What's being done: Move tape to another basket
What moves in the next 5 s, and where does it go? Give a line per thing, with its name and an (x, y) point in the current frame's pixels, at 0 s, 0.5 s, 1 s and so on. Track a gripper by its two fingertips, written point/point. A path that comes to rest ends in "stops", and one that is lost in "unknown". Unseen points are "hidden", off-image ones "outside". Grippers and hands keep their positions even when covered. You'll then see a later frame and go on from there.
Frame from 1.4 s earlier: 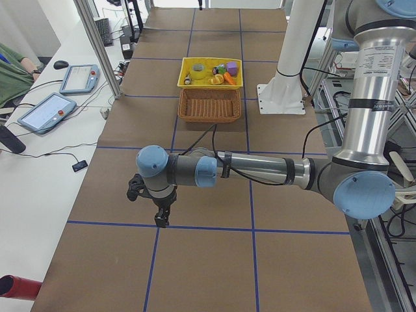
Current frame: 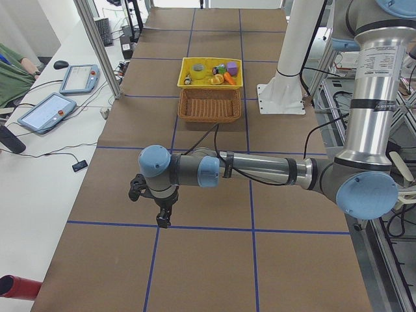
robot's left gripper: (168, 224)/(175, 201) (167, 225)/(174, 203) (163, 217)/(172, 195) (163, 208)/(173, 187) stops
robot's right gripper: (201, 10)/(200, 4) (197, 6)/(194, 0) (195, 6)/(192, 1) (192, 17)/(186, 13) (190, 37)/(183, 33) (198, 55)/(190, 50) (199, 61)/(191, 56) (199, 65)/(191, 60) (199, 68)/(191, 63) (198, 70)/(192, 66) (193, 65)/(192, 64)

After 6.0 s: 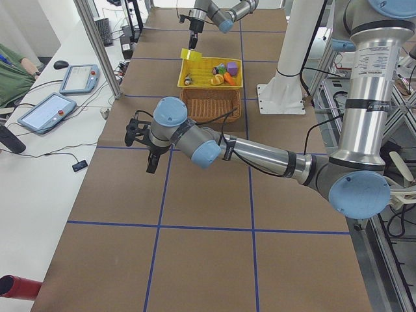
yellow tape roll: (191, 56) (196, 54) (205, 49) (214, 44) (219, 40) (220, 37) (220, 36) (220, 36) (220, 36) (226, 39) (227, 40)
robot's left gripper: (149, 170)/(155, 149) (155, 126)/(156, 105) (171, 80)/(168, 59) (191, 54)/(186, 35) (208, 46)/(203, 27) (212, 44)/(207, 24) (215, 42)/(210, 22) (219, 42)/(214, 23) (221, 40)/(216, 23) (223, 33)/(221, 28) (222, 36)/(221, 31)
robot's right gripper: (189, 56)/(189, 56) (195, 58)/(196, 59) (202, 52)/(202, 54) (213, 50)/(213, 53) (219, 47)/(219, 50) (217, 44)/(217, 47) (217, 44)/(217, 47) (217, 44)/(217, 47) (218, 44)/(217, 47) (217, 36)/(218, 47) (211, 32)/(211, 42)

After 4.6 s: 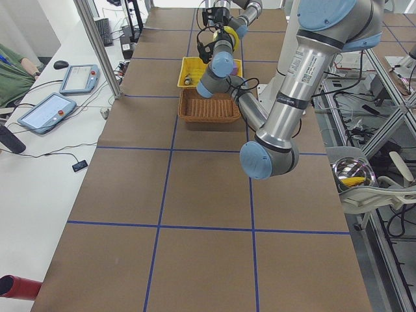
yellow tape roll: (227, 39) (227, 41) (221, 54) (215, 69) (213, 80) (211, 91) (209, 100) (207, 103) stops
robot's left gripper: (223, 33)/(222, 28) (221, 37)/(220, 33) (211, 52)/(209, 48) (207, 65)/(205, 61) (207, 77)/(206, 74) (211, 88)/(210, 85) (208, 96)/(207, 91) (211, 99)/(210, 88) (206, 103)/(208, 91) (187, 137)/(192, 122) (162, 198)/(169, 177)
robot's right gripper: (217, 35)/(218, 47) (208, 30)/(208, 40) (190, 16)/(190, 22) (171, 8)/(170, 9) (173, 6)/(169, 0) (181, 5)/outside (185, 5)/outside (188, 7)/(185, 0) (192, 8)/(189, 2) (193, 10)/(190, 3) (196, 8)/(193, 2)

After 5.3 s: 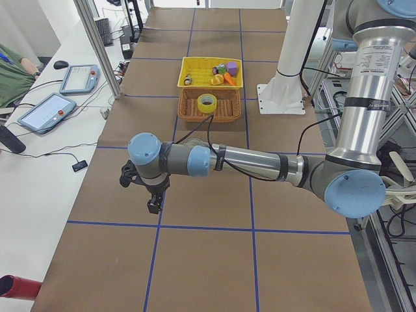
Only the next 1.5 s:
robot's left gripper: (159, 213)/(167, 190) (167, 226)/(174, 202) (168, 230)/(175, 206) (168, 230)/(175, 206)
robot's right gripper: (199, 6)/(198, 1) (204, 5)/outside (206, 4)/outside (206, 4)/outside

